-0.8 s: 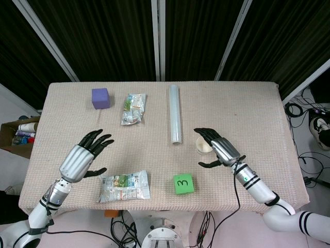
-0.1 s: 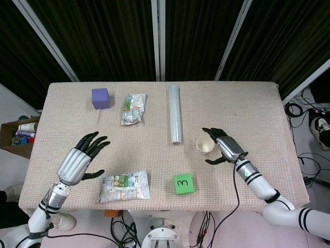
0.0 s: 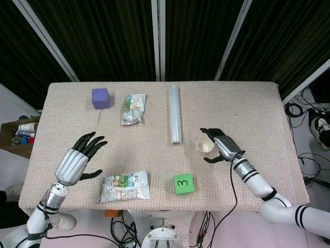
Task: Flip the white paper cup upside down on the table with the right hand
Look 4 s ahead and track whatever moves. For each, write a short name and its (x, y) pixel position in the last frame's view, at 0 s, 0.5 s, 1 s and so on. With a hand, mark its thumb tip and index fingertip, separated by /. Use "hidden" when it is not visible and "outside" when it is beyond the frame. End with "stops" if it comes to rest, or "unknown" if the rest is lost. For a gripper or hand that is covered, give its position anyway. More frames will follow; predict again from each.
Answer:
white paper cup: (205, 145) (205, 144) (202, 146) (196, 147) (195, 139) (194, 137) (196, 139) (197, 141) (194, 146)
left robot hand: (102, 171)/(107, 142) (94, 171)/(97, 142) (92, 172)/(93, 143) (90, 173)/(91, 143) (90, 173)/(91, 143) (84, 173)/(84, 143) (83, 173)/(81, 143) (81, 174)/(79, 143) (80, 174)/(78, 143)
right robot hand: (204, 159)/(201, 129) (203, 152)/(200, 132) (203, 156)/(194, 136) (200, 165)/(186, 139) (209, 152)/(204, 123) (197, 145)/(192, 128) (197, 143)/(191, 131) (196, 143)/(189, 134) (195, 149)/(184, 132)

